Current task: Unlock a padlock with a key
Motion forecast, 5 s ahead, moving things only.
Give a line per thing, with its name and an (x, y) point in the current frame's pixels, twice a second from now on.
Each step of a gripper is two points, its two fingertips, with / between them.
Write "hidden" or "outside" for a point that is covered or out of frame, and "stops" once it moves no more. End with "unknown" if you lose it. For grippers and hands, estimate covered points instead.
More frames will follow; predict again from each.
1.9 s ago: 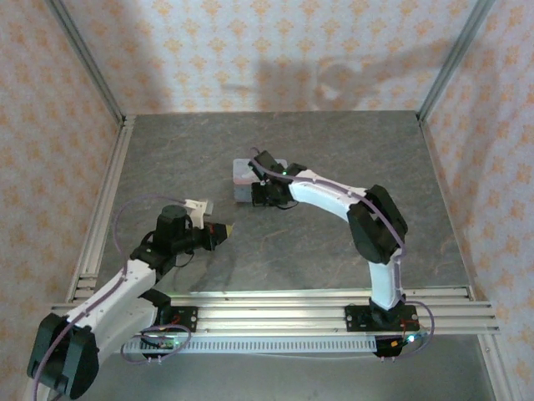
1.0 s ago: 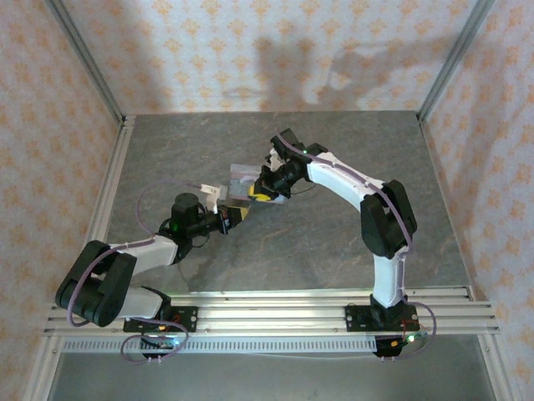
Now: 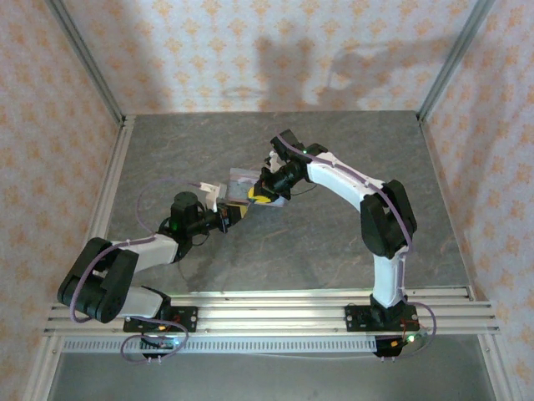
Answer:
small teal padlock: (251, 200) (252, 200) (252, 200) (251, 198) (251, 196) (254, 202) (258, 209) stops
robot's right gripper: (253, 200)/(254, 200) (252, 200)/(253, 200) (254, 201)/(255, 201) (253, 199)/(254, 199) (253, 197)/(253, 197) (257, 204)/(258, 204) (264, 203)/(269, 204) (246, 194)/(253, 194) (241, 195)/(245, 193) (243, 199)/(247, 197) (245, 199)/(250, 197)

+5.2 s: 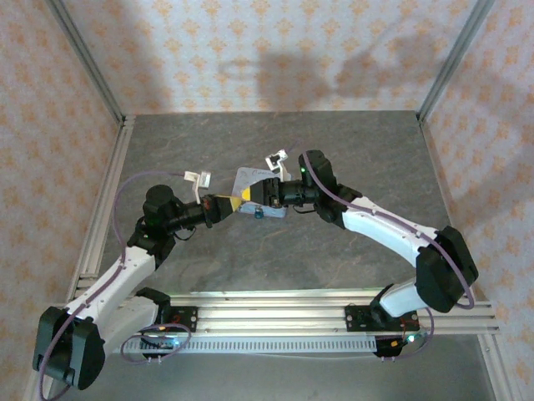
small silver key: (243, 199) (243, 198) (242, 197) (242, 195) (241, 197) (241, 198) (241, 199) (238, 202) (230, 212) (222, 220) (220, 223)
robot's left gripper: (239, 200)/(239, 200) (239, 200)/(239, 200) (238, 199)/(238, 199) (237, 195)/(237, 195) (236, 196)/(238, 197) (237, 197)/(239, 199) (239, 200)/(239, 200) (236, 202)/(236, 202) (223, 213)/(223, 213) (216, 220)/(216, 220) (215, 224)/(215, 224)
robot's right gripper: (244, 200)/(247, 198) (242, 201)/(247, 199) (243, 201)/(246, 200) (244, 201)/(245, 201) (244, 204)/(244, 204) (244, 205)/(244, 205) (244, 204)/(244, 204) (243, 205)/(246, 203) (261, 200)/(274, 199) (256, 219)/(270, 215) (254, 219)/(267, 217)

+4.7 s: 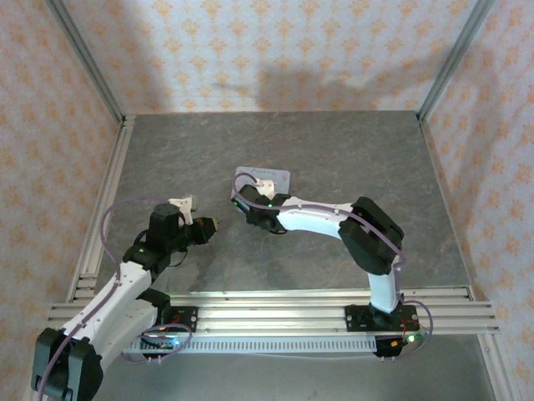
blue and pink tin box: (261, 191) (260, 188) (259, 185) (257, 184) (255, 185) (255, 187) (256, 184) stops
small teal padlock: hidden hidden hidden hidden (252, 200) (248, 200) (249, 193) stops
small silver key: (220, 222) (220, 224) (220, 226) (224, 222) (232, 215) (237, 206) (239, 201) (241, 196) (243, 194) stops
robot's left gripper: (215, 223)/(215, 223) (215, 226)/(215, 226) (214, 226)/(215, 226) (216, 227)/(216, 227) (227, 219)/(227, 219) (232, 208)/(232, 208) (232, 202)/(233, 202) (236, 197)/(236, 197) (238, 194)/(238, 194) stops
robot's right gripper: (253, 216)/(266, 212) (254, 218)/(266, 215) (254, 208)/(258, 208) (251, 205)/(254, 204) (254, 204)/(257, 204) (248, 201)/(251, 202) (249, 192)/(251, 193) stops

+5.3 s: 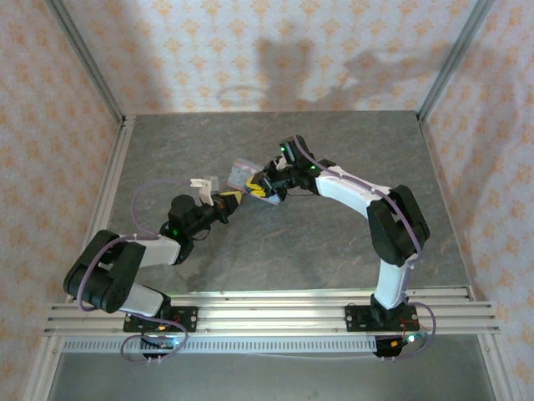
blue and pink tin box: (257, 182) (260, 181) (263, 181) (266, 181) (269, 182) (270, 184) (270, 186) (270, 189) stops
small teal padlock: (249, 189) (251, 188) (253, 188) (257, 189) (259, 191) (260, 194) (262, 201) (264, 210) (265, 220) (268, 223) (271, 226)
small silver key: (244, 192) (247, 191) (249, 191) (253, 193) (256, 195) (258, 197) (260, 204) (262, 214) (263, 224) stops
robot's left gripper: (240, 193)/(240, 193) (244, 194)/(244, 194) (247, 193)/(247, 193) (250, 195)/(250, 195) (254, 197)/(254, 197) (257, 197)/(257, 197) (260, 201)/(260, 201) (260, 219)/(260, 219) (263, 227)/(264, 227) stops
robot's right gripper: (248, 189)/(250, 191) (250, 188)/(252, 190) (253, 188)/(254, 190) (256, 191)/(258, 192) (258, 192)/(260, 193) (259, 194)/(261, 196) (261, 197)/(263, 199) (260, 214)/(263, 215) (258, 218)/(267, 222) (260, 223)/(272, 226) (265, 224)/(278, 227)

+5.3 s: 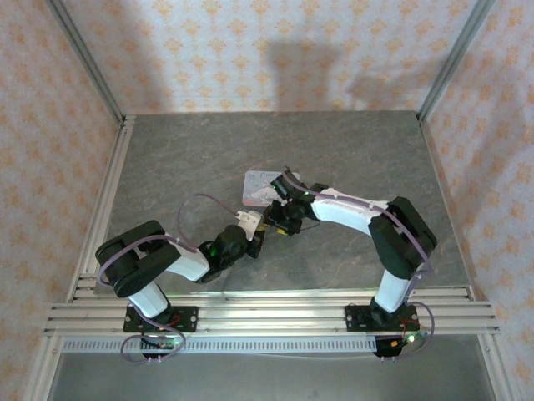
blue and pink tin box: (270, 194) (271, 194) (272, 193) (272, 194) (275, 193) (281, 188) (283, 185) (286, 180) stops
small silver key: (267, 227) (269, 228) (271, 230) (274, 232) (270, 231) (271, 223) (275, 219) (280, 212) (288, 206) (292, 199) (283, 202)
robot's left gripper: (264, 228)/(264, 228) (264, 228)/(264, 228) (263, 227)/(267, 229) (249, 224)/(257, 228) (228, 225)/(237, 229) (210, 226)/(219, 229) (223, 223)/(231, 226) (234, 223)/(242, 227) (238, 222)/(246, 226) (240, 223)/(248, 227) (224, 212)/(249, 221)
robot's right gripper: (263, 227)/(275, 230) (263, 225)/(270, 227) (267, 226)/(267, 226) (276, 226)/(276, 226) (274, 225)/(274, 226) (275, 220)/(275, 220) (282, 215)/(283, 215) (283, 210)/(283, 210) (289, 214)/(290, 214) (300, 198)/(300, 198) (301, 206)/(301, 206)

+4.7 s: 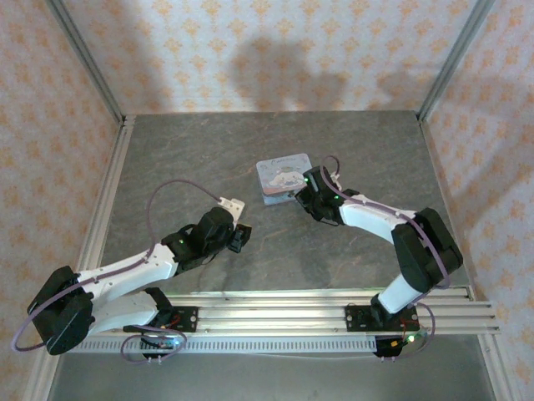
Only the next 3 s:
small silver key: (291, 195) (278, 206) (241, 235) (242, 247) stops
robot's left gripper: (240, 223)/(248, 227) (207, 204)/(237, 211) (182, 209)/(214, 211) (175, 208)/(208, 210) (163, 179)/(195, 180) (162, 195)/(191, 196) (164, 189)/(193, 188)
robot's right gripper: (301, 201)/(301, 201) (283, 205)/(283, 205) (244, 240)/(244, 240) (250, 231)/(266, 227) (320, 188)/(352, 185) (362, 191)/(393, 194) (371, 189)/(400, 196)

